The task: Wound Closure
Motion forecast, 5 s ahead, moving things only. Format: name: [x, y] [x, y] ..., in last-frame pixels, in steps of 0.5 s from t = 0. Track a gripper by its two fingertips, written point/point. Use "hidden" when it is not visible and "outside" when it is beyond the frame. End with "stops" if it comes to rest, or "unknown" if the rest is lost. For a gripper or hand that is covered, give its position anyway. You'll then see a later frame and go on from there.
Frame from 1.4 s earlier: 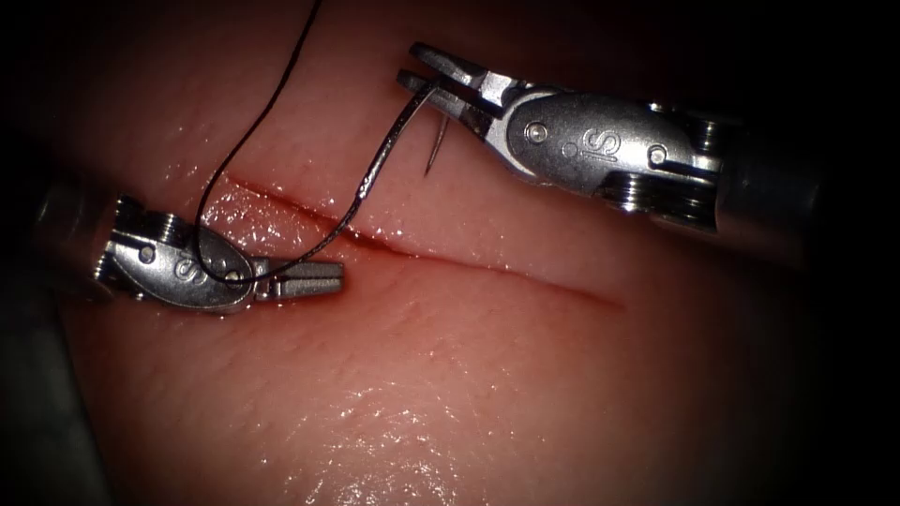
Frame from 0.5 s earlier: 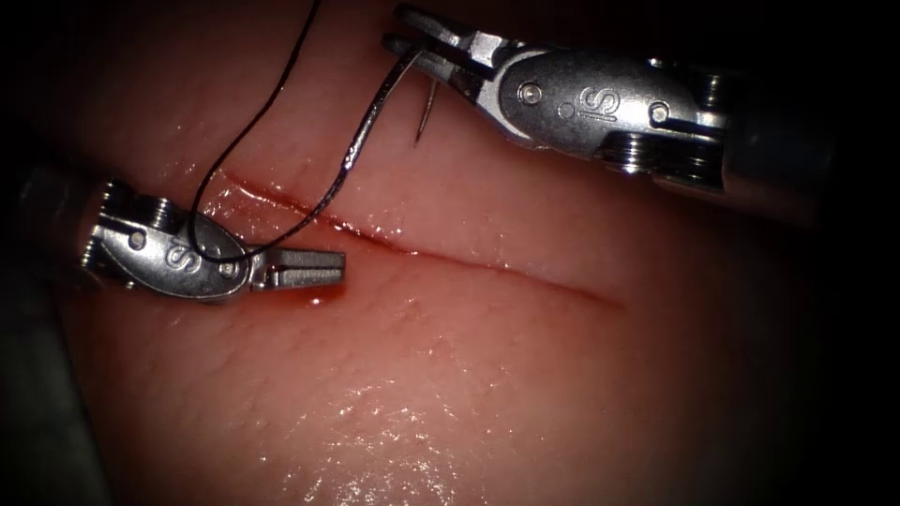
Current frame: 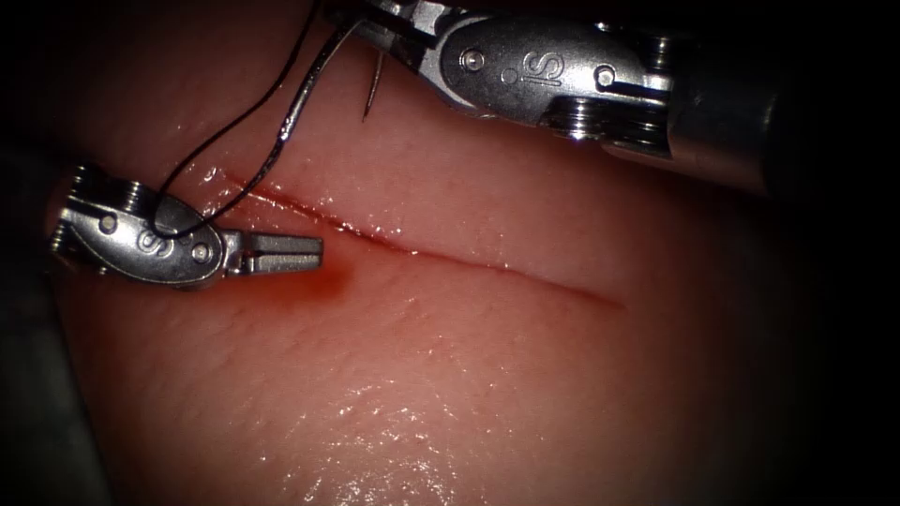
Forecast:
curved suture needle: [333, 60] [305, 68] [276, 76] [247, 84] [247, 90] [252, 106] [245, 140] [244, 184] [256, 193] [263, 196] [258, 180]
black suture thread: [226, 143] [217, 146] [207, 148] [197, 150] [194, 153] [192, 161] [182, 170] [180, 173] [180, 169] [183, 169] [180, 159]
left gripper: [322, 245]/[321, 263] [307, 250]/[305, 268] [292, 255]/[290, 272] [277, 260]/[274, 277] [267, 258]/[265, 274] [266, 260]/[263, 275] [261, 256]/[258, 272] [258, 249]/[255, 266] [260, 243]/[258, 261] [264, 238]/[263, 255] [273, 242]/[273, 259]
right gripper: [339, 0]/[326, 10] [311, 2]/[298, 17] [283, 4]/[270, 25] [255, 6]/[242, 32] [251, 11]/[239, 38] [249, 26]/[240, 55] [246, 56]/[239, 85] [251, 107]/[245, 133] [273, 116]/[263, 141] [281, 125]/[270, 149] [279, 114]/[268, 139]

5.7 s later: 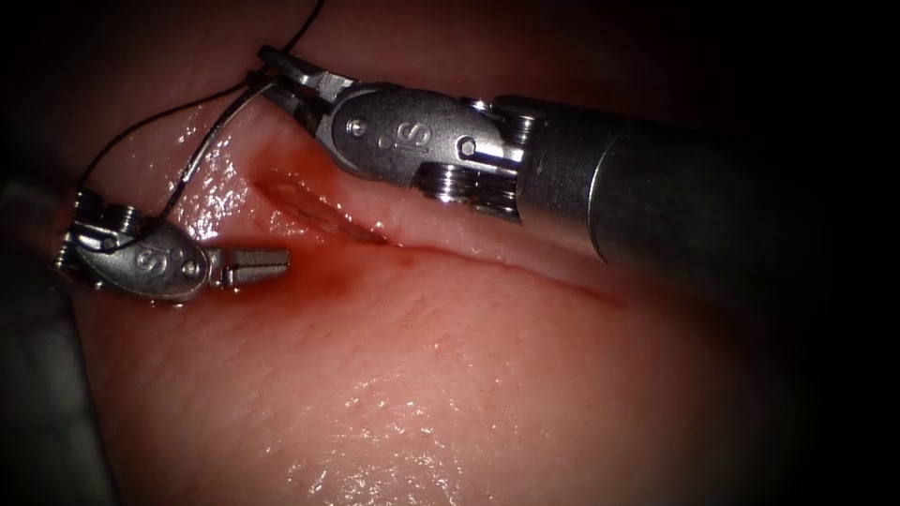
curved suture needle: [242, 119] [259, 85] [279, 56] [294, 61] [281, 71] [313, 73] [350, 69] [362, 67] stops
black suture thread: [176, 135] [168, 107] [191, 64] [211, 47] [269, 61] [354, 74] [357, 85] [354, 81] [379, 93] [397, 104] [396, 105]
left gripper: [288, 256]/[288, 270] [281, 257]/[281, 271] [279, 255]/[279, 271] [277, 259]/[275, 274] stops
right gripper: [262, 52]/[249, 77] [279, 43]/[267, 65] [287, 40]/[277, 55] [271, 58]/[265, 71] [224, 80]/[218, 90] [242, 109]/[237, 119] [303, 80]/[267, 120] [346, 43]/[297, 103] [352, 57]/[315, 121] [354, 62]/[322, 126] [356, 45]/[326, 105]

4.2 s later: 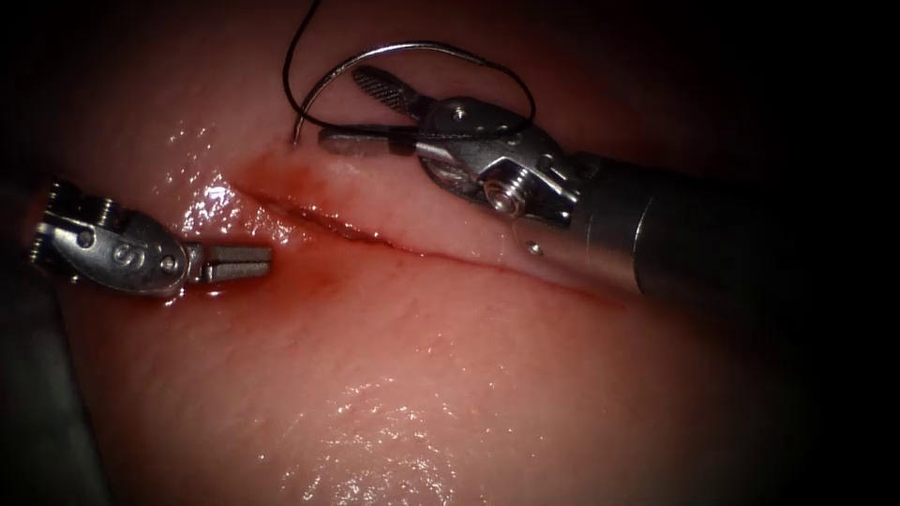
curved suture needle: [368, 69] [367, 68] [367, 68] [366, 67] [359, 76] [336, 65] [313, 71] [295, 97] [277, 123] [272, 132] [276, 130]
black suture thread: [398, 104] [397, 104] [396, 105] [395, 105] [379, 123] [279, 99] [216, 90] [207, 113] [199, 137] [199, 141] [206, 132]
right gripper: [353, 73]/[319, 139] [355, 55]/[323, 118] [357, 37]/[328, 97] [359, 20]/[332, 76] [324, 45]/[311, 82] [318, 23]/[310, 37] [312, 18]/[304, 29] [296, 49]/[287, 62] [279, 79]/[271, 96] [278, 93]/[269, 111] [286, 95]/[276, 113]

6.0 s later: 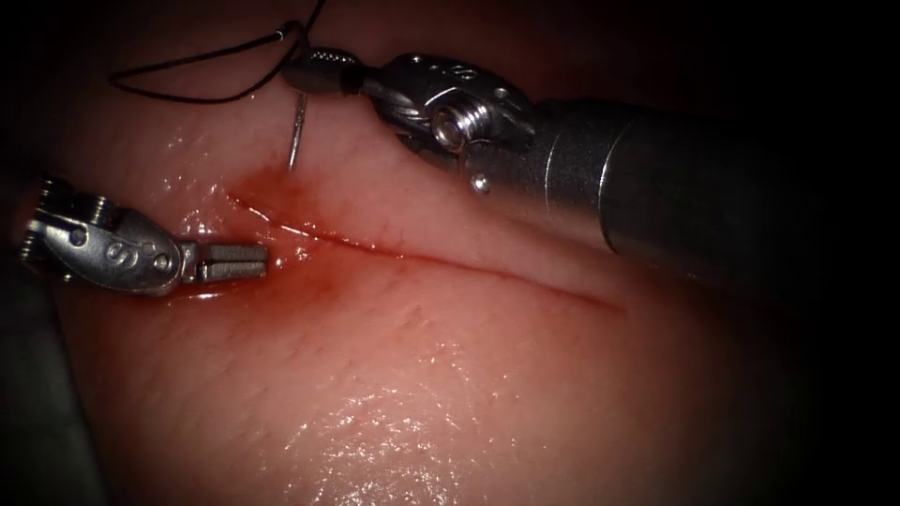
curved suture needle: [295, 93] [302, 73] [302, 70] [297, 110] [280, 119] [311, 124] [311, 124] [311, 124] [311, 124] [311, 124] [305, 115]
black suture thread: [211, 67] [217, 44] [224, 45] [229, 51] [264, 59] [273, 126] [273, 128] [273, 129] [273, 131] [273, 131] [264, 105]
right gripper: [291, 55]/[283, 73] [298, 32]/[291, 48] [297, 18]/[290, 29] [283, 73]/[277, 84] [249, 103]/[243, 112] [283, 184]/[274, 197] [329, 148]/[290, 174] [359, 91]/[329, 132] [309, 44]/[283, 111] [281, 44]/[257, 117] [270, 58]/[262, 80]

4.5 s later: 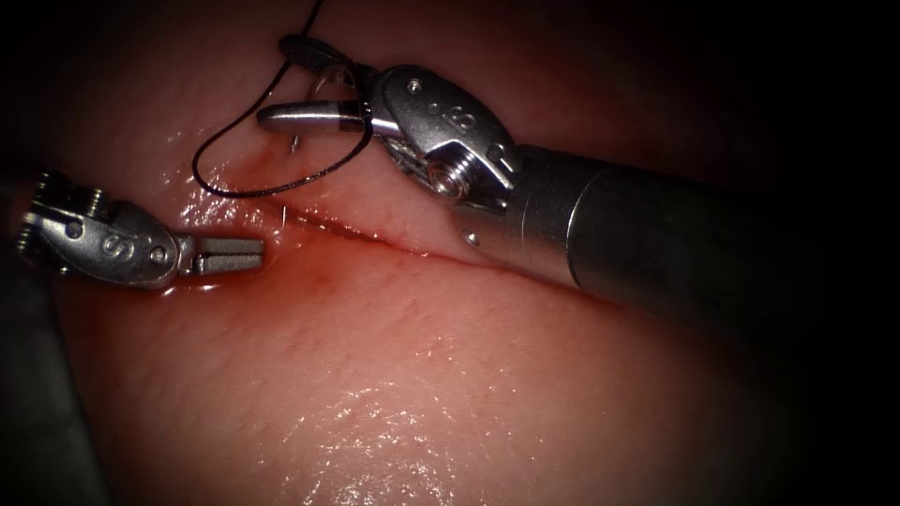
curved suture needle: [311, 124] [305, 115] [306, 124] [303, 139] [295, 162] [287, 185] [287, 186] [291, 171] [295, 157] stops
black suture thread: [273, 131] [264, 105] [241, 78] [226, 65] [226, 72] [225, 80] [226, 78] [228, 70] [229, 62] [222, 72] [222, 73]
right gripper: [281, 44]/[257, 117] [270, 58]/[262, 80] [274, 86]/[266, 99] [271, 112]/[264, 120] [259, 136]/[252, 144] [248, 159]/[241, 168] [258, 160]/[241, 173] [281, 145]/[250, 167] [305, 131]/[259, 160] [333, 69]/[287, 101] [295, 70]/[249, 115]

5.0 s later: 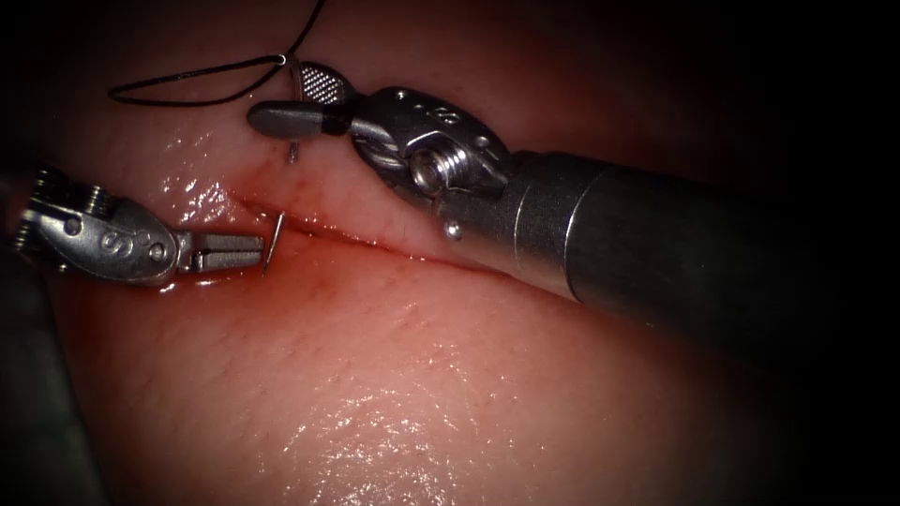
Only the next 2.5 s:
curved suture needle: [290, 160] [290, 153] [291, 146] [288, 161] [284, 189] [280, 212]
black suture thread: [222, 73] [221, 60] [220, 47] [223, 47] [230, 54] [235, 60]
right gripper: [295, 70]/[249, 115] [285, 57]/[251, 91] [275, 45]/[254, 67] [268, 68]/[254, 84] [263, 115]/[253, 128] [259, 153]/[252, 163]

